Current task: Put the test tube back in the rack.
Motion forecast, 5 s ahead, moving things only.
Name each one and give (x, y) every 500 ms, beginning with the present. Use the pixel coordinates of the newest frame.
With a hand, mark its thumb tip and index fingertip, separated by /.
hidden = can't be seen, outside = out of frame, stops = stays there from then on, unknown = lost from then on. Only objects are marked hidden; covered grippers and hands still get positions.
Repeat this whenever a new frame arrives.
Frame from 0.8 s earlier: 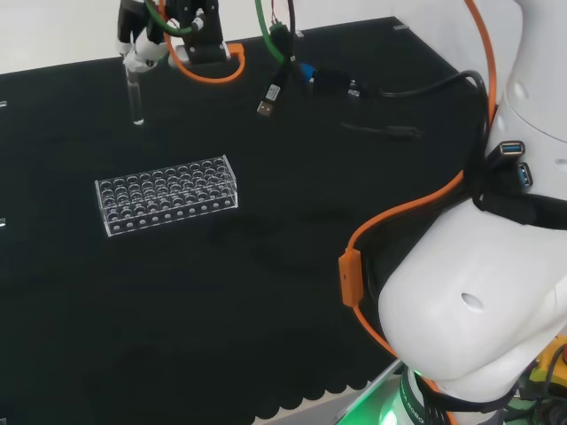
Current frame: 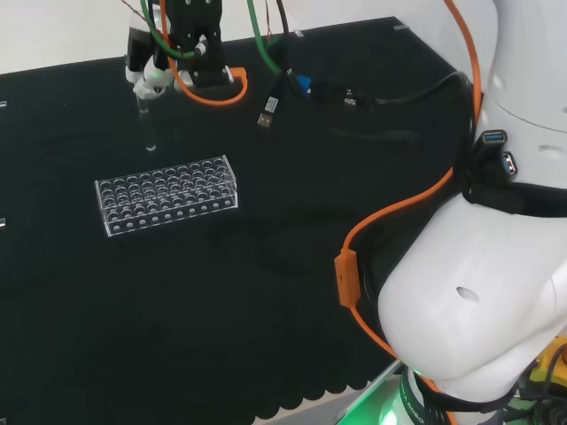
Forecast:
clear test tube: (144, 114) (139, 127) (135, 140) (134, 148) (137, 150) (141, 151) (143, 152) (142, 154) (141, 157) (140, 160) (140, 163)
white and black robot hand: (142, 93)/(136, 81) (137, 107)/(132, 96) (133, 120)/(127, 109) (131, 128)/(126, 118) (134, 130)/(129, 119) (138, 131)/(133, 120) (140, 133)/(135, 121) (139, 135)/(134, 123) (138, 137)/(132, 126) (136, 140)/(130, 129) (136, 144)/(130, 133)

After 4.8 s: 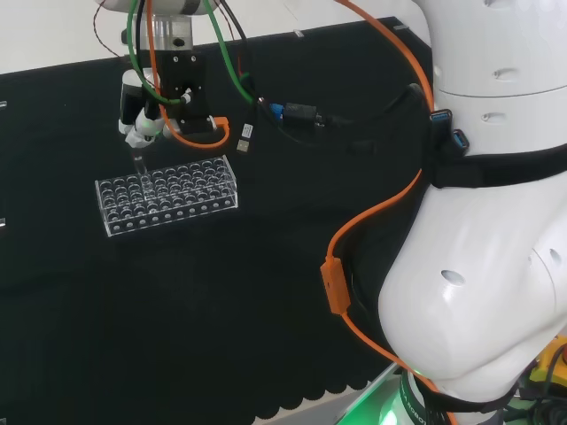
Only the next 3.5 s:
clear test tube: (139, 161) (141, 167) (144, 172) (145, 177) (143, 183) stops
white and black robot hand: (135, 142)/(128, 131) (138, 147)/(131, 137) (140, 152)/(134, 142) (142, 159)/(135, 148) (138, 170)/(126, 151) (134, 172)/(119, 145) (131, 140)/(114, 105) (128, 108)/(109, 64)

